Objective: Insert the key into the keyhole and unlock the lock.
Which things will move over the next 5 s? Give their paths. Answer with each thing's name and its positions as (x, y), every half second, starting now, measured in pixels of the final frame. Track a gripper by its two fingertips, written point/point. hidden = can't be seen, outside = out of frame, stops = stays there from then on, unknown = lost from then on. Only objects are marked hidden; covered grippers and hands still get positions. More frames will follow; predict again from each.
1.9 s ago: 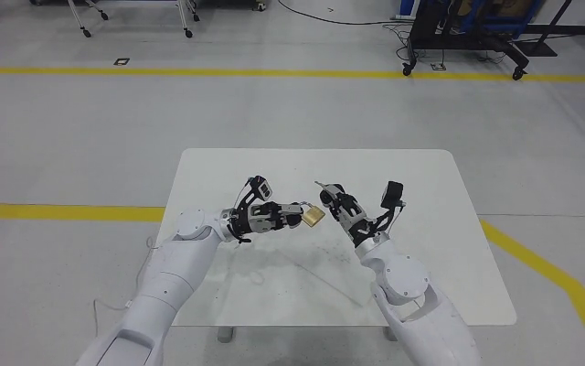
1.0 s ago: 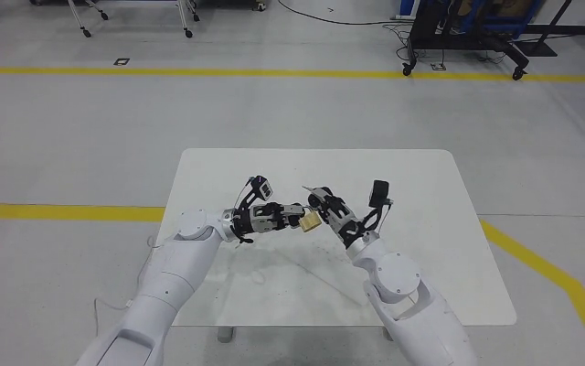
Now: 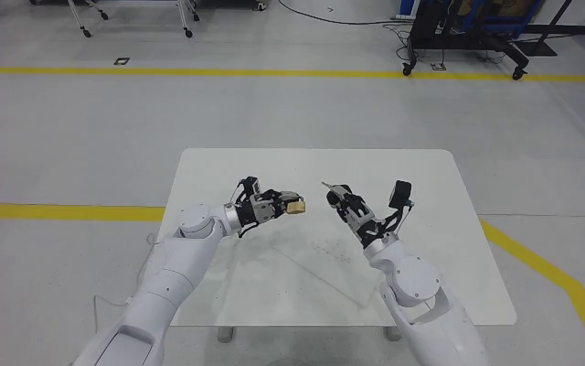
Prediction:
small silver key: (328, 186) (317, 213) (316, 216) (313, 219) (306, 216) (307, 216) (308, 215) (308, 214) (310, 209) stops
robot's right gripper: (333, 185)/(333, 185) (322, 212)/(322, 212) (328, 213)/(328, 213) (315, 218)/(315, 218) (308, 214)/(308, 214) (311, 212)/(311, 212) (311, 211)/(311, 211) (310, 212)/(310, 212) (306, 204)/(306, 204) (314, 204)/(314, 204) (317, 200)/(317, 200)

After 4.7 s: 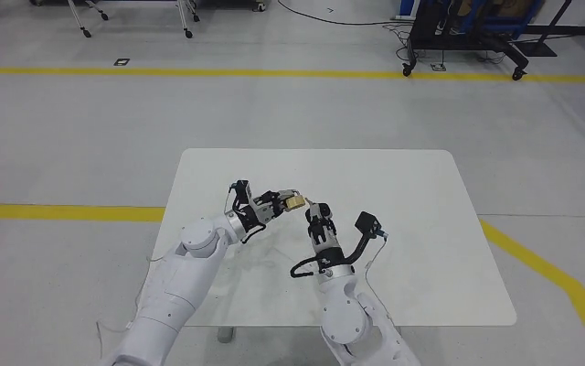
small silver key: (311, 204) (308, 206) (305, 208) (301, 212) (304, 214) (299, 222) (299, 221) (300, 220) (302, 219) (304, 218) (303, 227)
robot's right gripper: (314, 202)/(314, 202) (312, 203)/(312, 203) (305, 207)/(306, 208) (301, 210)/(302, 210) (303, 213)/(303, 213) (298, 225)/(298, 225) (299, 223)/(300, 223) (301, 219)/(301, 219) (302, 218)/(303, 218) (303, 219)/(303, 219) (304, 229)/(305, 229)

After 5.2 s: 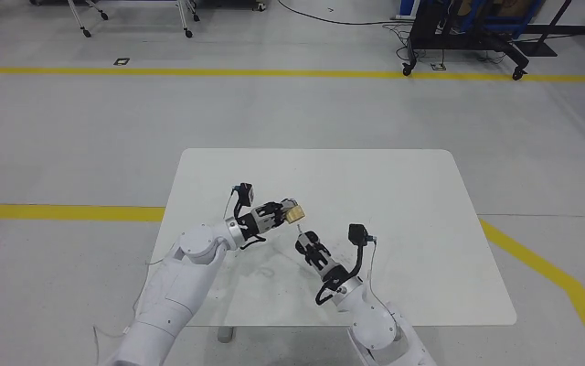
small silver key: (301, 231) (302, 230) (300, 231) (302, 230) (303, 228) (298, 221) (292, 213) (292, 215) (293, 218) (299, 215) (292, 219)
robot's right gripper: (299, 234)/(300, 234) (300, 231)/(300, 231) (299, 231)/(299, 232) (300, 230)/(301, 230) (301, 226)/(302, 228) (294, 223)/(315, 239) (301, 222)/(304, 246) (289, 225)/(286, 236) (292, 218)/(287, 227) (291, 219)/(290, 219) (302, 214)/(294, 228)

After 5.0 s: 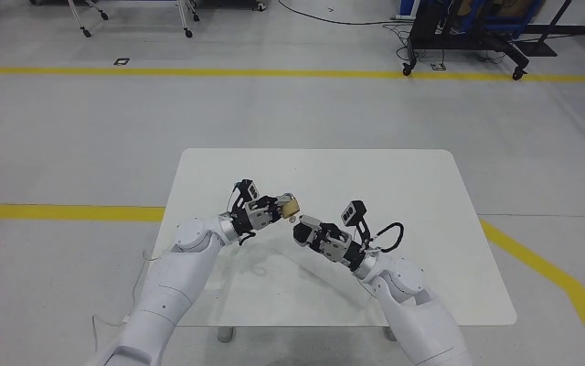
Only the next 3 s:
brass padlock: (290, 207) (290, 207) (292, 207) (290, 209) (291, 214) (317, 231) (318, 234)
small silver key: (292, 219) (294, 218) (298, 219) (296, 221) (289, 225) (328, 236) (331, 237)
robot's left gripper: (295, 197)/(295, 196) (295, 197)/(295, 197) (295, 197)/(295, 197) (293, 195)/(293, 194) (301, 203)/(301, 203) (316, 230)/(318, 229) (296, 218)/(324, 200)
robot's right gripper: (302, 214)/(294, 228) (292, 216)/(292, 217) (295, 217)/(295, 217) (303, 216)/(300, 221) (373, 208)/(343, 233) (373, 207)/(343, 233) (387, 200)/(353, 222)

